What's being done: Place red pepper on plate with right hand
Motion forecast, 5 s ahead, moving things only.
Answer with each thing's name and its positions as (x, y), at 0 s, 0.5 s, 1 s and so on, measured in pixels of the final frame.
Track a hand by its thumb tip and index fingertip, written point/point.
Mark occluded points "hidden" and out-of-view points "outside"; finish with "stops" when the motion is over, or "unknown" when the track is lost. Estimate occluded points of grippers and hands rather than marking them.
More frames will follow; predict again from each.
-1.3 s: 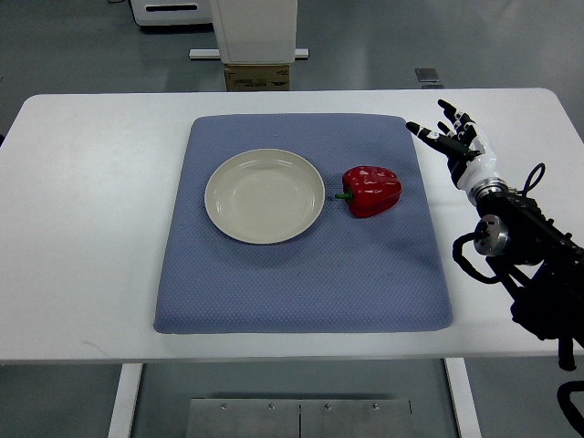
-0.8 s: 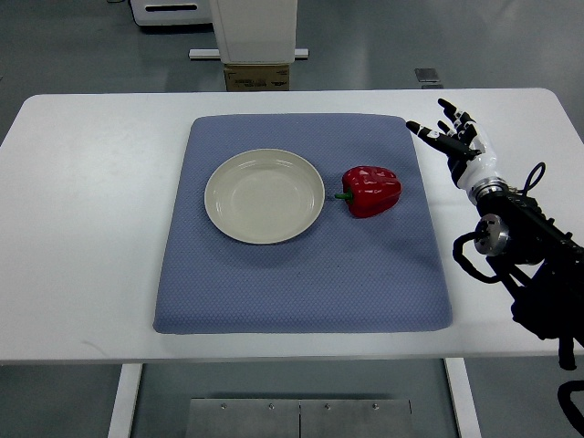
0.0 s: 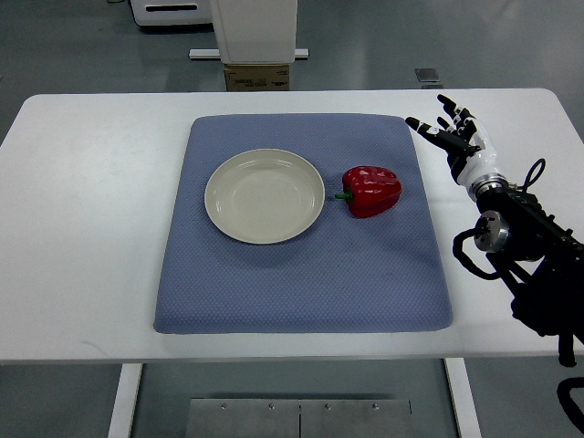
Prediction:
red bell pepper: (370, 191) (370, 191) (370, 191) (370, 191) (370, 191) (370, 191) (370, 191) (370, 191) (370, 191) (370, 190) (357, 155)
right robot hand: (406, 120)/(438, 96) (403, 121)/(434, 97) (401, 124)/(426, 88) (398, 126)/(418, 80) (370, 159)/(370, 95) (363, 190)/(352, 125) (365, 207)/(350, 144) (364, 214)/(349, 155) (360, 214)/(346, 161) (356, 210)/(346, 163) (344, 176)/(333, 128)

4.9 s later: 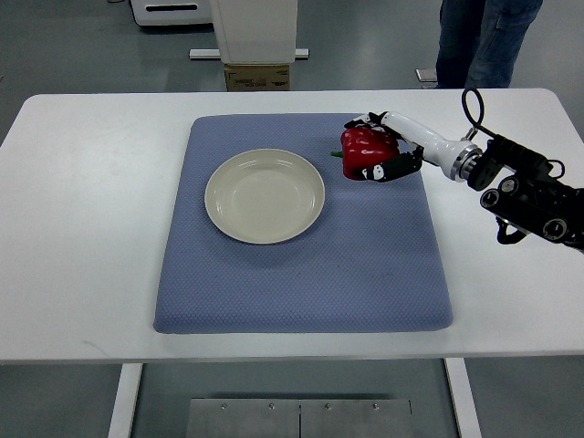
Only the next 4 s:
red bell pepper: (369, 153) (315, 163) (261, 173) (275, 189) (276, 192) stops
right robot hand: (355, 173)/(345, 126) (301, 184)/(290, 135) (247, 194)/(234, 145) (260, 209)/(250, 162) (260, 212)/(251, 164) (261, 208)/(250, 151) (281, 179)/(279, 119) (332, 129)/(351, 80) (364, 115)/(392, 78)

